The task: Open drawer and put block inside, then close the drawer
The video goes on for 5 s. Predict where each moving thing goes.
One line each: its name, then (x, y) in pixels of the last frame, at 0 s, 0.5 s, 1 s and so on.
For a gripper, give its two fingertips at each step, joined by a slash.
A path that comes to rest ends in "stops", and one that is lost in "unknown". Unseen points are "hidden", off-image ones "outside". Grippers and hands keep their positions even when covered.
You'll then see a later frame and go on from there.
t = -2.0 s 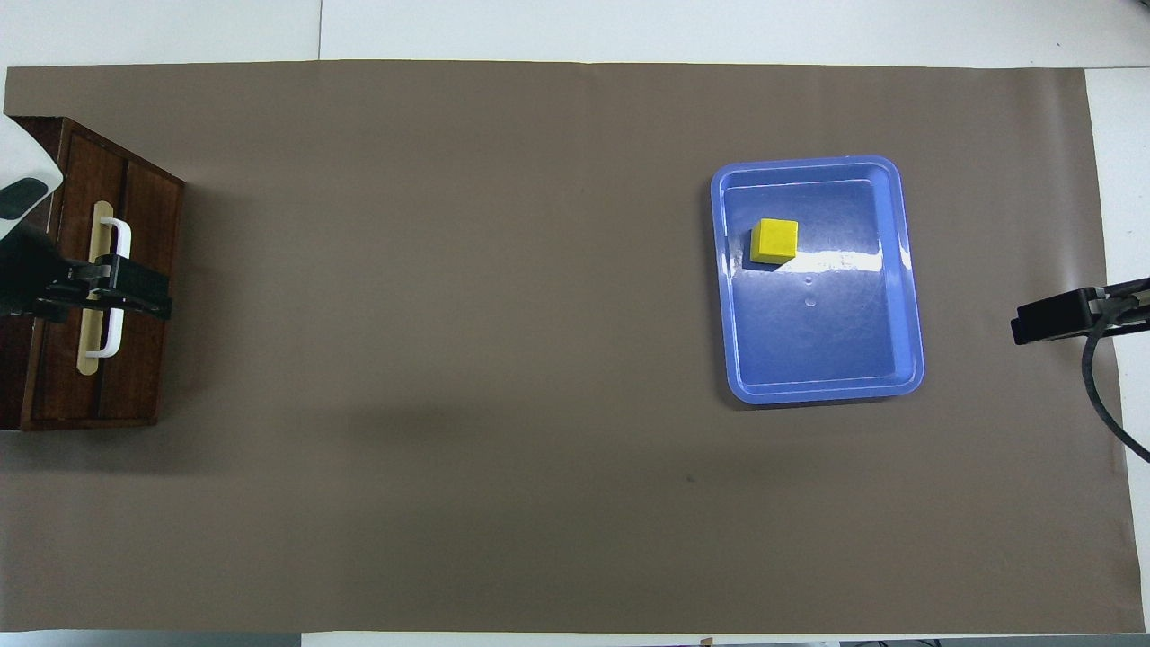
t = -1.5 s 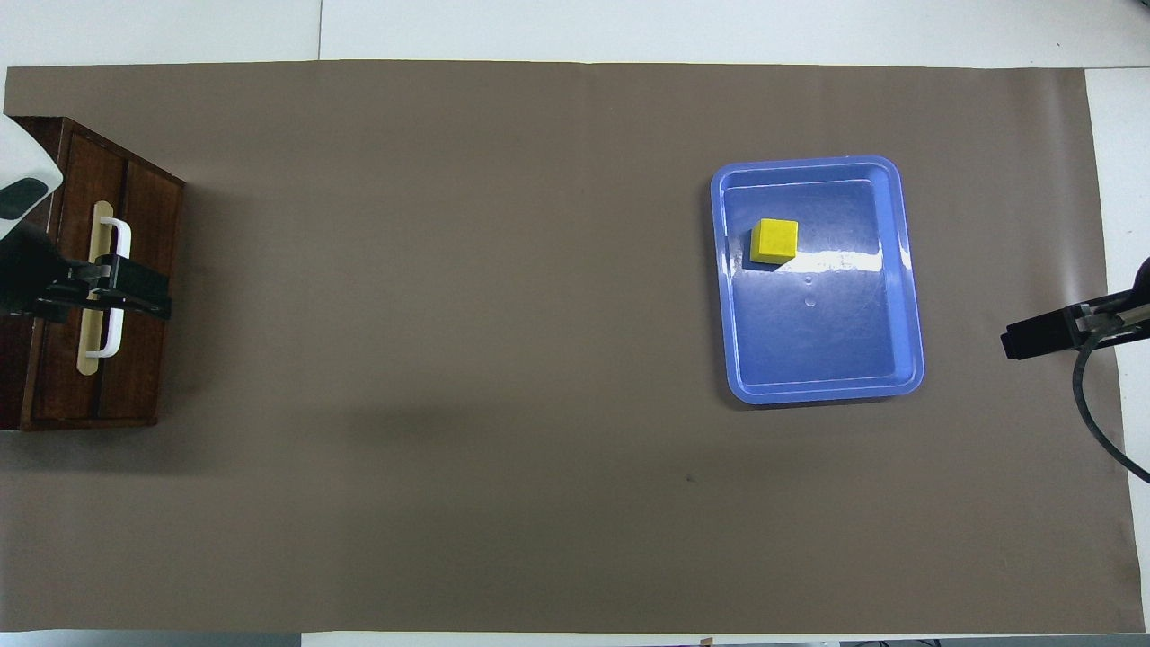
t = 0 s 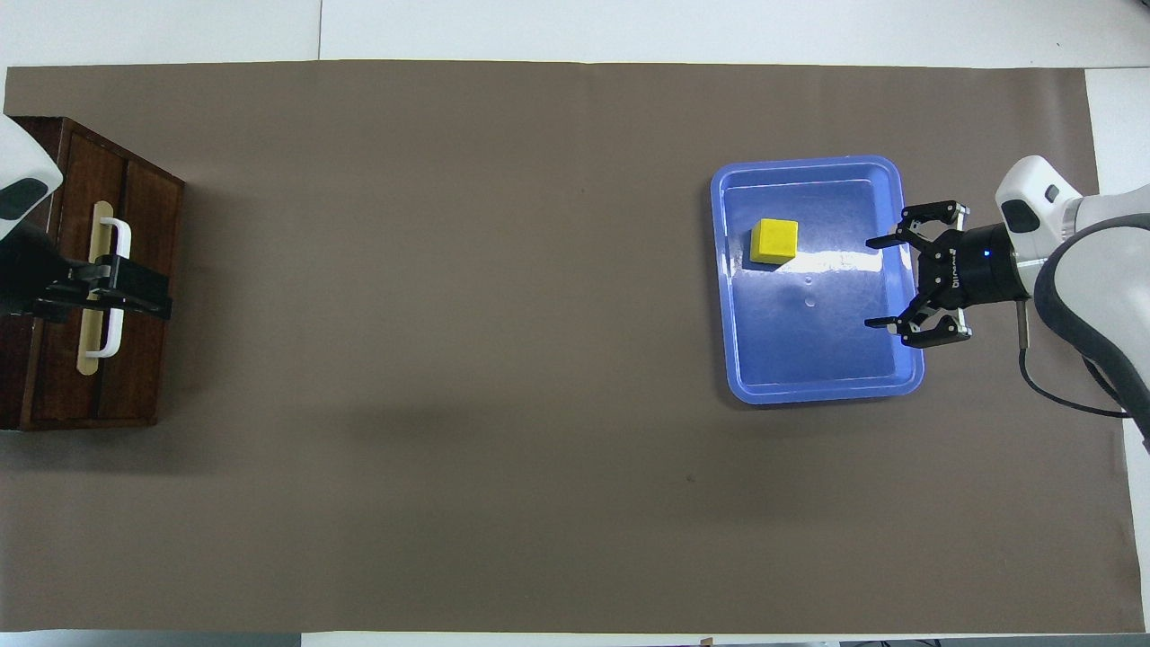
yellow block: (774, 241) (774, 241) (774, 241) (774, 241) (774, 241) (774, 242) (774, 243) (774, 243) (772, 248) (747, 243) (723, 238)
wooden drawer with white handle: (79, 284) (79, 284) (79, 284) (79, 284) (79, 284) (79, 284) (79, 284) (79, 284) (80, 284) (110, 284) (139, 284)
robot's left gripper: (160, 307)/(62, 310) (160, 307)/(62, 310) (160, 307)/(62, 310) (161, 307)/(63, 310) (160, 303)/(61, 305) (169, 295)/(73, 288) (198, 296)/(109, 286) (179, 278)/(93, 269) (197, 280)/(115, 277) (277, 271)/(199, 276) (321, 282)/(246, 290)
robot's right gripper: (868, 247)/(867, 319) (837, 237)/(843, 305) (812, 223)/(821, 288) (804, 218)/(813, 283) (796, 212)/(802, 277) (788, 221)/(794, 284) (787, 214)/(791, 277) (782, 217)/(783, 279) (776, 230)/(776, 267) (772, 224)/(773, 261) (736, 215)/(737, 256)

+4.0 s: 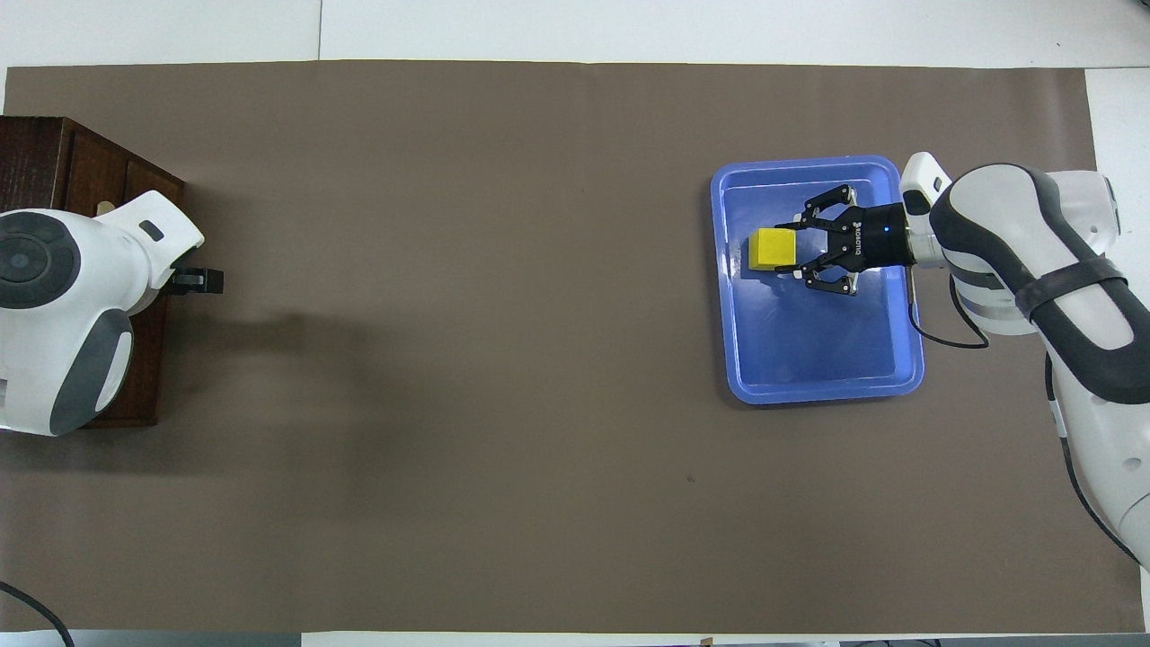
yellow block: (773, 248) (749, 243) (724, 238) (639, 269) (533, 281) (504, 284) (497, 285) (498, 284) (493, 283) (372, 258) (214, 237)
wooden drawer with white handle: (79, 284) (108, 284) (137, 284) stops
robot's left gripper: (196, 280)/(114, 276) (272, 271)/(194, 275) (322, 281)/(247, 289) (306, 255)/(225, 281) (349, 240)/(308, 315) (445, 249)/(440, 329) (482, 247)/(479, 326) (481, 264)/(479, 311) (480, 263)/(478, 310) (429, 248)/(424, 295) (190, 208)/(181, 258)
robot's right gripper: (776, 230)/(776, 267) (772, 225)/(773, 261) (739, 215)/(740, 256) (644, 248)/(643, 292) (549, 252)/(545, 300) (500, 265)/(496, 314) (501, 263)/(497, 312) (502, 261)/(498, 310) (504, 254)/(498, 317) (525, 241)/(517, 324) (663, 208)/(649, 282)

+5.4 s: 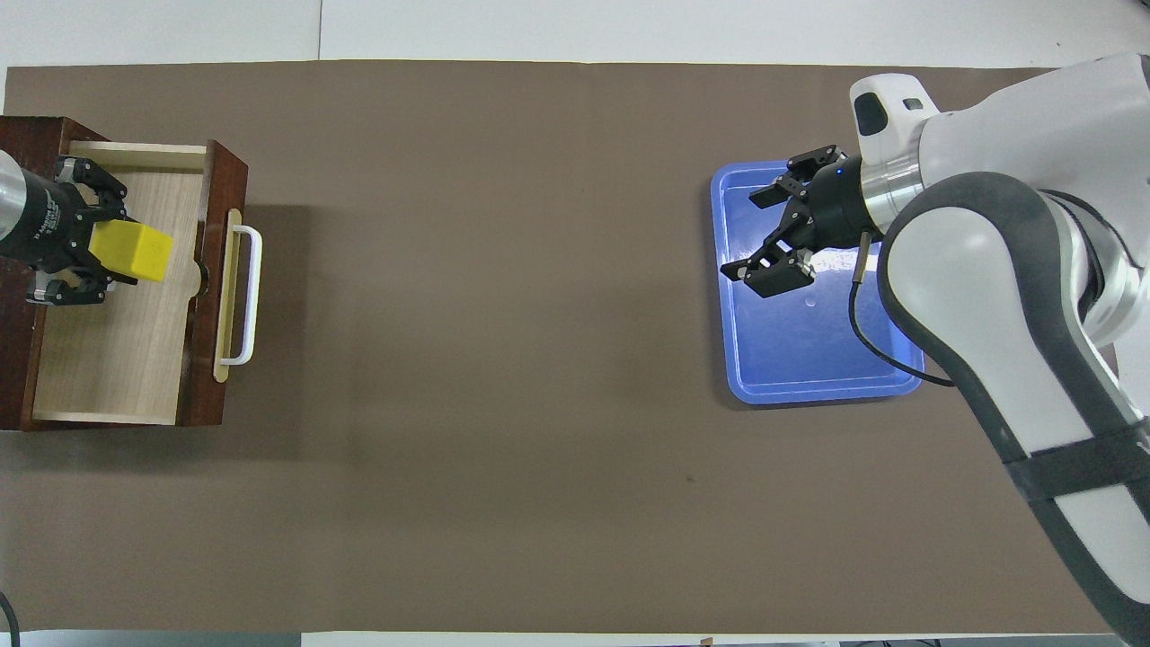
yellow block: (131, 250) (158, 294) (152, 313) (161, 314) (129, 313) hidden hidden hidden hidden hidden hidden
wooden drawer with white handle: (142, 284) (142, 284) (142, 284) (142, 284) (129, 286) (92, 284) (79, 284) stops
robot's left gripper: (137, 233)/(128, 278) (159, 271)/(150, 314) (146, 275)/(134, 334) (226, 225)/(207, 301) (219, 243)/(200, 314) (113, 239)/(89, 311) (74, 221)/(33, 295) (140, 307)/(38, 342) (152, 317)/(54, 337) (149, 317)/(50, 325) (168, 301)/(69, 303)
robot's right gripper: (766, 202)/(736, 268) (902, 229)/(848, 287) (1062, 291)/(981, 332) outside/(1050, 383) outside/(1058, 363) outside/(1077, 362) stops

